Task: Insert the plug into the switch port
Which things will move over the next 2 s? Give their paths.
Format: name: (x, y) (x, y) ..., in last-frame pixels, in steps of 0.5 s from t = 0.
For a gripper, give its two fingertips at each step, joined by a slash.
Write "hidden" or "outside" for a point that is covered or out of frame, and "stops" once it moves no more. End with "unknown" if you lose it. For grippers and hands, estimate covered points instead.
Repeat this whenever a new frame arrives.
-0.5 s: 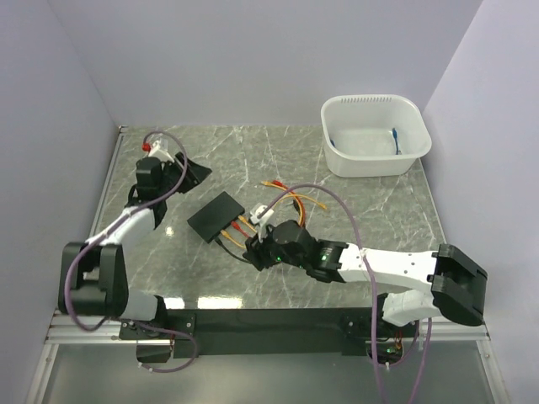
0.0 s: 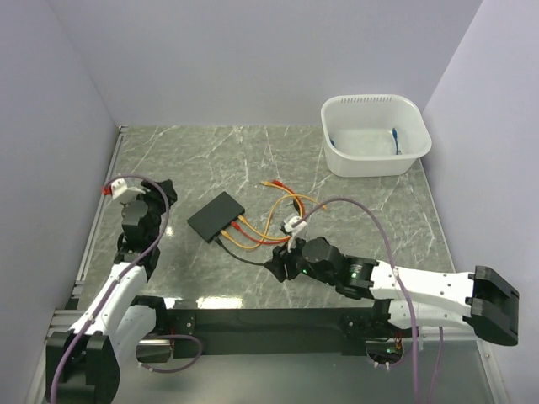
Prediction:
robot's left gripper: (156, 189)/(168, 180) (142, 206)/(156, 198) (149, 195)/(167, 189) (150, 193)/(177, 187) (150, 193)/(177, 187)

